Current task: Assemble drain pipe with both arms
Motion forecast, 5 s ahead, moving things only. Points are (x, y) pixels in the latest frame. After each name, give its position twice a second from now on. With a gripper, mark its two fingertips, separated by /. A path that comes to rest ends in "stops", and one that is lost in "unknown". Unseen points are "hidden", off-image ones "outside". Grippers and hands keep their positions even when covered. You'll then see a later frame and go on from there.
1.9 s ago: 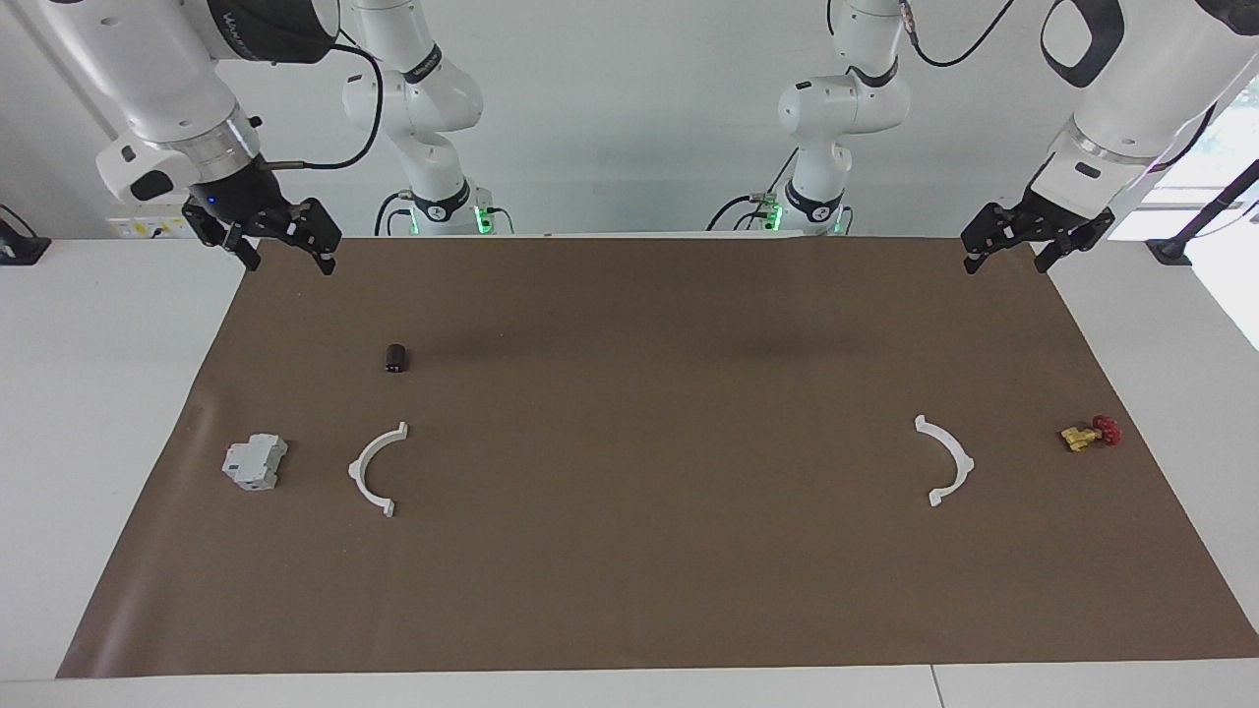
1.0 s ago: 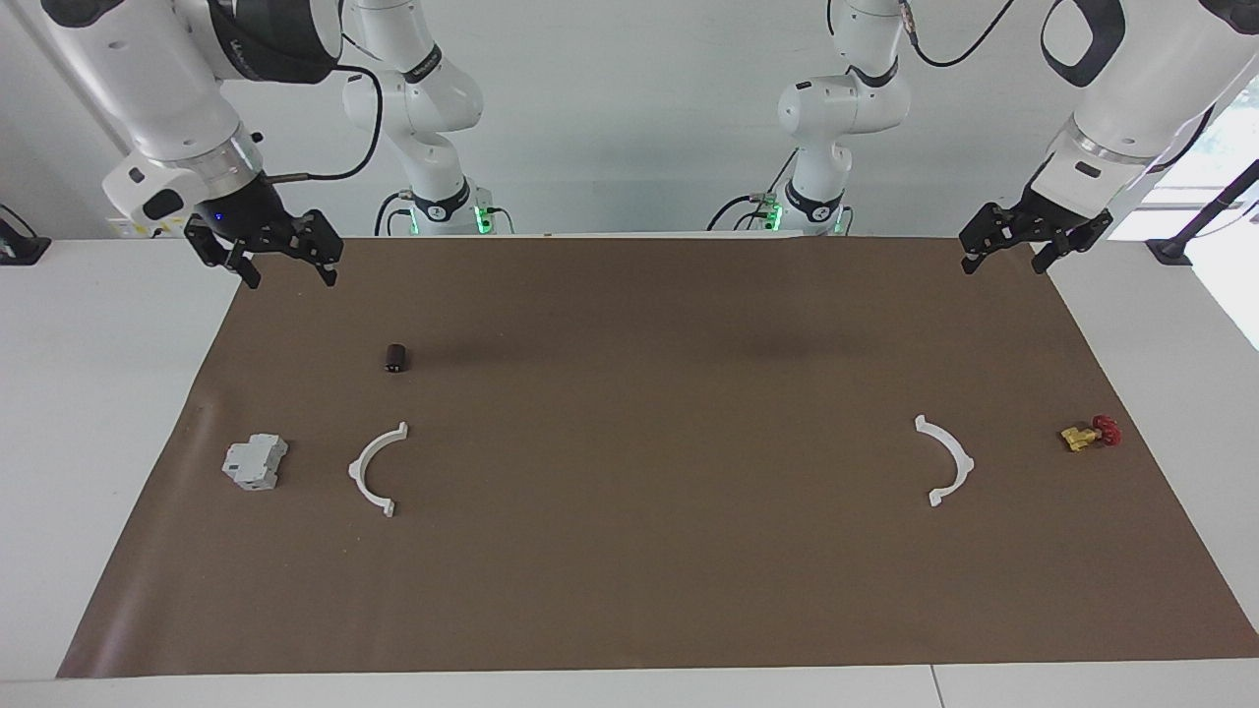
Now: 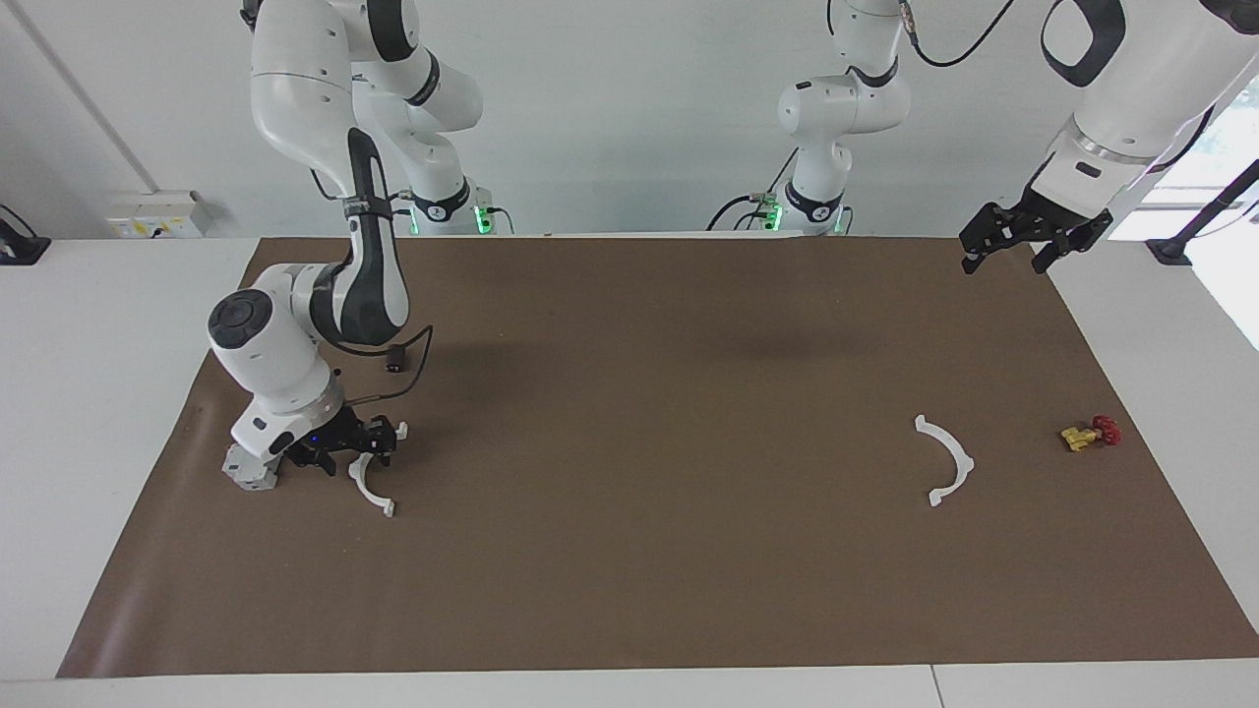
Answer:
white half-ring pipe clamp: (374, 468) (377, 467) (380, 466) (484, 451) (604, 440) (637, 444) (644, 449) stops
white half-ring pipe clamp: (948, 460) (948, 460) (948, 460) (948, 460) (948, 460) (949, 461) (952, 463) (916, 460) (838, 455) (754, 454) (713, 454)
robot's left gripper: (972, 268)/(1037, 267) (971, 275)/(1036, 274) (962, 333)/(1023, 331) (957, 410)/(1014, 408) (943, 455)/(997, 456) (951, 462)/(999, 468) (969, 471)/(982, 473) (944, 465)/(958, 466) (832, 459)/(845, 460) (751, 459)/(764, 459) (726, 461)/(738, 462)
robot's right gripper: (333, 470)/(383, 462) (340, 475)/(379, 469) (356, 475)/(368, 472) (438, 461)/(452, 458) (605, 445)/(618, 443) (616, 456)/(628, 453) (618, 459)/(630, 456) (587, 454)/(641, 444) (389, 353)/(458, 357) (315, 274)/(384, 278) (307, 283)/(374, 286)

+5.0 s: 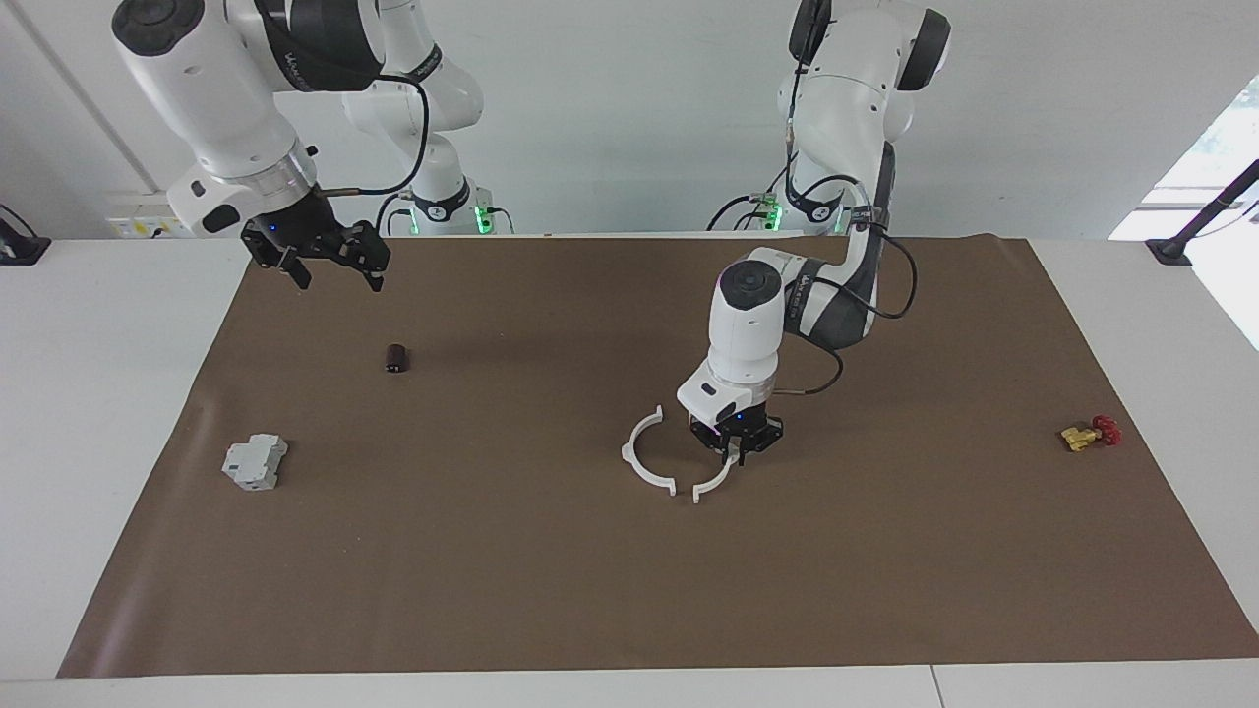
white half-ring pipe clamp: (714, 454) (705, 454) (697, 452) (689, 452) stops
robot's left gripper: (727, 461)/(739, 462) (716, 461)/(728, 462) (709, 460)/(721, 461) (700, 456)/(711, 456) (699, 455)/(711, 456) (699, 455)/(711, 456) (699, 455)/(711, 456) (698, 456)/(710, 457) (697, 458)/(709, 459) (697, 458)/(709, 459) (682, 457)/(721, 460)
robot's right gripper: (308, 283)/(375, 286) (299, 286)/(367, 289) (266, 286)/(334, 288) stops

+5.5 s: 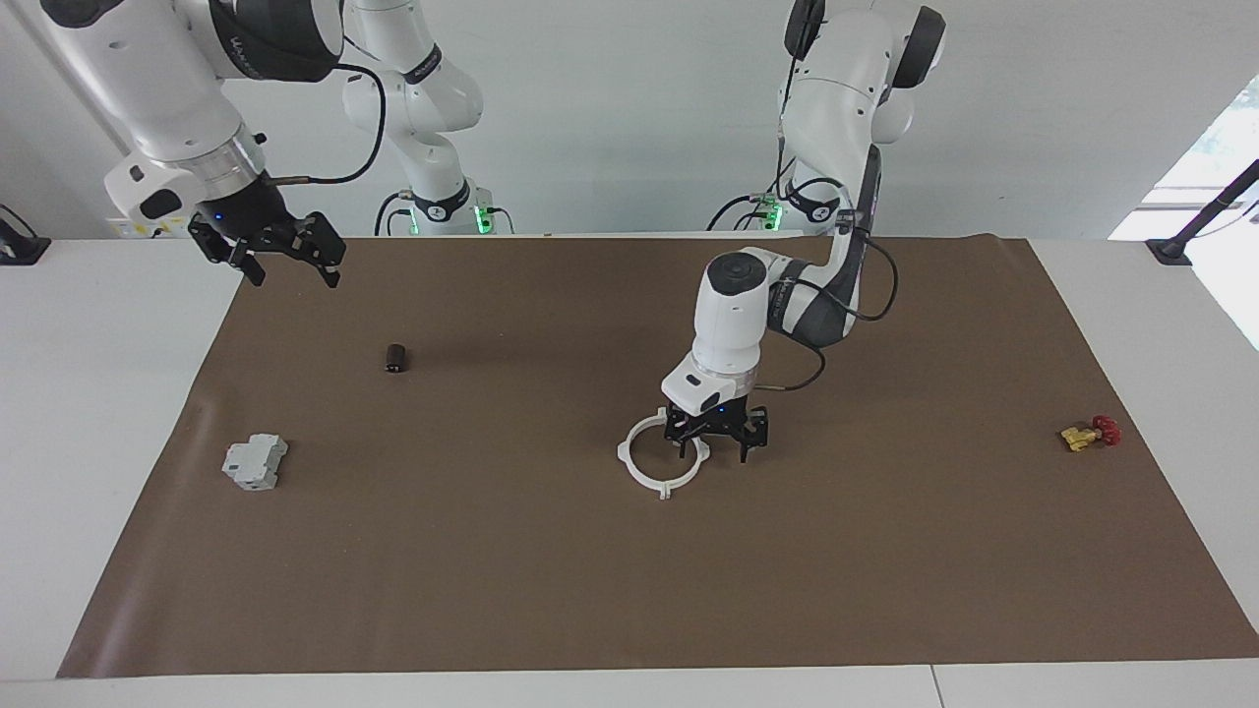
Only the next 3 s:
robot's left gripper: (720, 443)/(777, 442) (852, 400)/(908, 384) (941, 356)/(996, 343) (991, 291)/(1053, 283) (982, 280)/(1042, 272) (979, 280)/(1040, 273) unknown

